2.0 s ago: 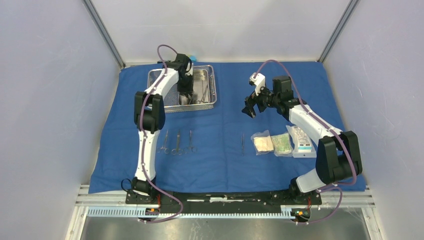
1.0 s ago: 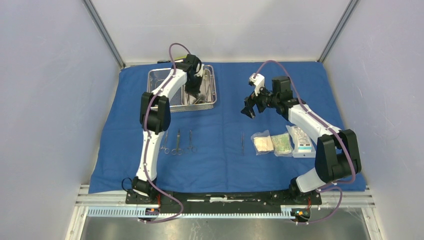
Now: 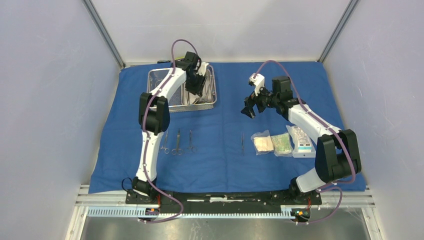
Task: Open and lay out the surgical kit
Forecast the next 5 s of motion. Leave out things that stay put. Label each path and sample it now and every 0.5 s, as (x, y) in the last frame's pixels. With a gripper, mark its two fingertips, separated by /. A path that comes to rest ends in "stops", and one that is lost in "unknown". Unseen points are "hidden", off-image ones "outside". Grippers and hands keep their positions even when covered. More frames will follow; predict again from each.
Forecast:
robot's left gripper: (197, 95)/(202, 96) (199, 98)/(204, 100) (201, 98)/(201, 98) (200, 94)/(200, 94) (202, 91)/(209, 95) (204, 94)/(211, 98) (202, 94)/(204, 95) (199, 93)/(201, 93) (198, 91)/(199, 91) (197, 88)/(201, 89) (199, 90)/(205, 92)

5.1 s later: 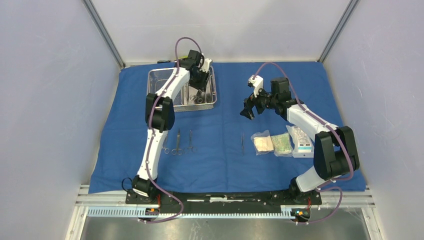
steel ring-handled forceps: (199, 95) (199, 95) (199, 95) (196, 97) (194, 97) (193, 95) (192, 91) (188, 99) (181, 116) (172, 126) (165, 131)
robot's left gripper: (200, 89)/(205, 91) (202, 90)/(205, 91) (202, 92)/(203, 92) (197, 96)/(197, 96) (196, 95)/(197, 95) (197, 88)/(197, 89) (197, 78)/(197, 79) (197, 91)/(197, 92) (187, 109)/(188, 109) (176, 118)/(177, 119) (172, 124)/(173, 125)
robot's right gripper: (240, 113)/(250, 101) (240, 113)/(250, 101) (240, 113)/(250, 101) (240, 113)/(250, 102) (240, 113)/(250, 102) (240, 113)/(250, 102) (233, 99)/(243, 87) (219, 92)/(228, 81) (223, 99)/(232, 87) (226, 102)/(236, 90) (226, 104)/(236, 91)

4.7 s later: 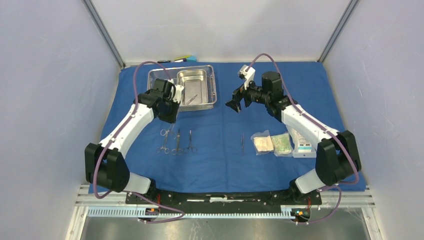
steel ring-handled forceps: (168, 129) (162, 133) (157, 140) (151, 146) (150, 147) (149, 147) (149, 147) (149, 147) (150, 145) stops
robot's left gripper: (174, 121)/(175, 121) (167, 126)/(168, 126) (157, 134)/(157, 134) (153, 140)/(153, 140) (151, 141)/(151, 141) (152, 139)/(152, 139) (152, 138)/(155, 138) (153, 139)/(154, 139) (153, 136)/(154, 136) (154, 136)/(154, 136) (147, 128)/(157, 130)

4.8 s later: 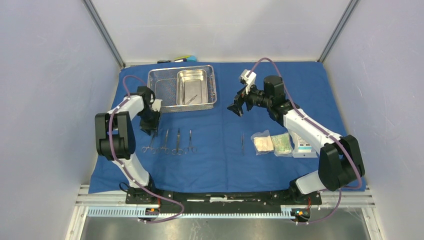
steel tweezers: (191, 100) (191, 100) (191, 100) (191, 100) (189, 100) (187, 100) (185, 99) (185, 99) (184, 97) (184, 94) (188, 91)
robot's left gripper: (151, 134)/(156, 135) (147, 109)/(164, 110) (170, 87)/(184, 87) (187, 86)/(198, 87) (181, 93)/(192, 94) (180, 97)/(190, 98) (183, 98)/(188, 99) (186, 99)/(186, 99) (186, 96)/(186, 96) (188, 88)/(188, 88) (191, 82)/(191, 82)
robot's right gripper: (227, 107)/(237, 93) (228, 107)/(238, 93) (225, 97)/(235, 84) (226, 103)/(236, 89) (227, 107)/(236, 93) stops

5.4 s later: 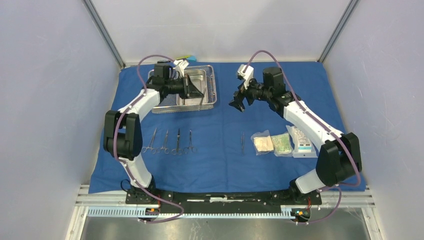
steel tweezers: (202, 99) (220, 125) (223, 135) (212, 138) (210, 141) stops
robot's left gripper: (204, 96)/(204, 96) (221, 122)/(221, 122) (225, 132)/(225, 132) (213, 136)/(213, 136) (210, 138)/(210, 138) (210, 139)/(210, 139) (209, 139)/(210, 138) (208, 137)/(212, 135) stops
robot's right gripper: (229, 103)/(238, 88) (246, 108)/(257, 93) (254, 118)/(265, 104) stops

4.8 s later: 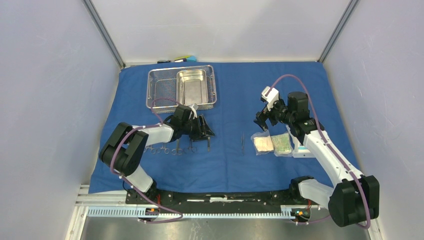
robot's left gripper: (207, 138)/(214, 135) (205, 138)/(213, 135) (198, 123)/(212, 122) (181, 89)/(197, 88) (184, 92)/(198, 91) (182, 84)/(197, 85) (180, 87)/(195, 87) (182, 88)/(196, 89) (180, 82)/(194, 83) (181, 83)/(195, 83) (185, 84)/(191, 84)
robot's right gripper: (254, 120)/(265, 105) (254, 120)/(265, 106) (254, 119)/(265, 104) (252, 113)/(263, 97) (249, 116)/(259, 102) (248, 123)/(257, 109) (248, 125)/(257, 111) stops

